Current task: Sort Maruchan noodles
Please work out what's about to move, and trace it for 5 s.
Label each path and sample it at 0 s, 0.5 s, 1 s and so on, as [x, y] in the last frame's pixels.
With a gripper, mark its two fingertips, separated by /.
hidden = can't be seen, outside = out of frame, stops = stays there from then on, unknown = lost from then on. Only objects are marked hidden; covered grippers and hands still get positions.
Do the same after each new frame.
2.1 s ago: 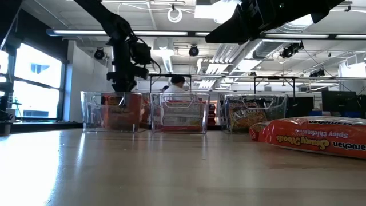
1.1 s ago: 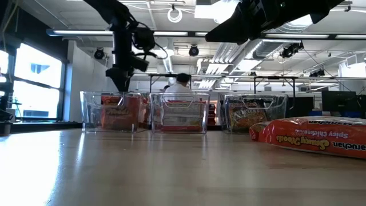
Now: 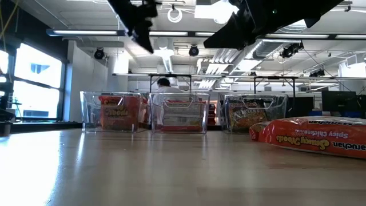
robot's left gripper: [151, 55]/[151, 55] [165, 52]/[165, 52] [184, 54]/[184, 54] [187, 45]/[187, 45] [192, 35]/[192, 35] [208, 44]/[208, 44] [194, 43]/[194, 43] [177, 43]/[177, 43] [176, 50]/[176, 50] [176, 50]/[176, 50] [182, 49]/[182, 49]
robot's right gripper: [204, 44]/[204, 44] [204, 43]/[204, 44] [204, 43]/[204, 44] [204, 43]/[204, 44] [204, 43]/[204, 44] [205, 47]/[205, 47] [206, 49]/[206, 49] [210, 43]/[210, 43] [241, 48]/[241, 48] [243, 40]/[243, 40] [275, 103]/[275, 103]

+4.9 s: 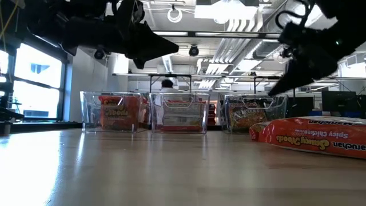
red Maruchan ramen packet: [280, 132] [277, 130] [267, 131] [257, 131] [249, 132] [243, 132] [240, 132] [225, 133] [222, 133] stops
robot's left gripper: [178, 49]/[178, 49] [199, 51]/[199, 51] [200, 48]/[200, 48] [200, 51]/[200, 50] [201, 47]/[202, 46] [200, 50]/[201, 48] [236, 87]/[238, 88] [240, 98]/[242, 101] [217, 111]/[218, 115] [214, 99]/[215, 109] [225, 127]/[225, 137]
robot's right gripper: [266, 91]/[266, 91] [286, 127]/[286, 126] [273, 122]/[273, 122] [281, 115]/[281, 114] [284, 116]/[284, 116] [277, 124]/[277, 123] [271, 114]/[271, 114] [263, 129]/[262, 129] [257, 112]/[257, 112] [256, 107]/[254, 107] [257, 105]/[253, 107]

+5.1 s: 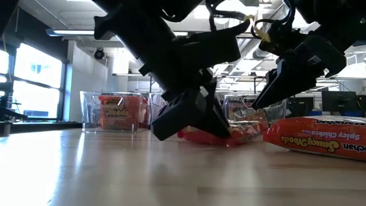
red Maruchan ramen packet: [221, 133] [215, 127] [212, 111] [211, 103] [212, 101] [213, 90] [219, 68] [196, 88] [184, 81] [182, 82] [181, 84]
robot's left gripper: [228, 130]/[228, 137] [228, 116]/[228, 117] [219, 82]/[219, 82] [222, 68]/[222, 68] [222, 66]/[222, 66] [206, 48]/[206, 48] [191, 19]/[192, 15] [185, 33]/[188, 21] [187, 56]/[193, 47] [192, 62]/[196, 54] [190, 64]/[190, 62]
robot's right gripper: [257, 105]/[253, 107] [275, 89]/[268, 90] [277, 89]/[264, 89] [247, 117]/[235, 108] [233, 126]/[225, 120] [243, 118]/[238, 117] [249, 81]/[246, 83] [223, 95]/[221, 96] [213, 90]/[211, 91] [208, 88]/[207, 89] [208, 86]/[206, 87]

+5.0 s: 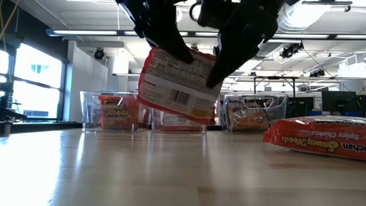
red Maruchan ramen packet: [181, 84] [186, 73] [188, 68] [182, 92] [184, 107] [185, 111] stops
robot's left gripper: [190, 64]/[190, 62] [185, 44]/[185, 42] [191, 52]/[191, 51] [182, 82]/[182, 81] [187, 93]/[187, 92] [185, 98]/[186, 98] [183, 85]/[184, 86] [167, 80]/[167, 80] [177, 90]/[177, 90] [146, 81]/[146, 81] [43, 70]/[43, 70]
robot's right gripper: [208, 86]/[206, 87] [235, 37]/[232, 39] [266, 48]/[265, 48] [266, 49]/[266, 49] [266, 47]/[266, 48] [266, 47]/[266, 48] [267, 48]/[266, 49] [254, 47]/[253, 47] [243, 49]/[243, 49] [246, 59]/[246, 59] [247, 63]/[247, 63]

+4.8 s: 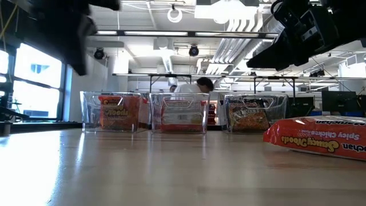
black Fire Noodle packet: hidden hidden hidden hidden [90, 134] [110, 133] [116, 132] [122, 132] [126, 130] [130, 130] [141, 129]
robot's left gripper: [88, 76]/[88, 76] outside outside outside [52, 124]/[52, 124] [160, 87]/[160, 87] [14, 107]/[14, 107] [162, 126]/[162, 126] [94, 88]/[92, 85] [71, 135]/[66, 143] [94, 133]/[95, 137]

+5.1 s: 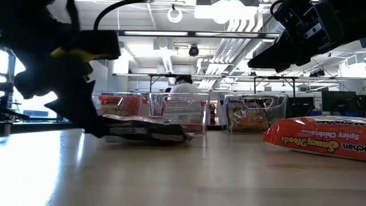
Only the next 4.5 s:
black Fire Noodle packet: [143, 129] [175, 116] [182, 110] [187, 102] [192, 95] [211, 72] [235, 60] [242, 59] [236, 25] [227, 27]
robot's left gripper: [100, 135]/[100, 136] [176, 105]/[176, 105] [193, 89]/[193, 89] [200, 79]/[200, 79] [190, 61]/[191, 59] [155, 29]/[155, 27] [160, 51]/[160, 51] [159, 54]/[160, 52] [157, 45]/[154, 34] [168, 38]/[167, 27]
robot's right gripper: [248, 63]/[248, 63] [247, 42]/[238, 48] [213, 97]/[201, 82] [204, 112]/[189, 100] [200, 107]/[192, 102] [214, 63]/[210, 62] [237, 58]/[235, 58] [243, 62]/[241, 63] [240, 17]/[234, 19] outside

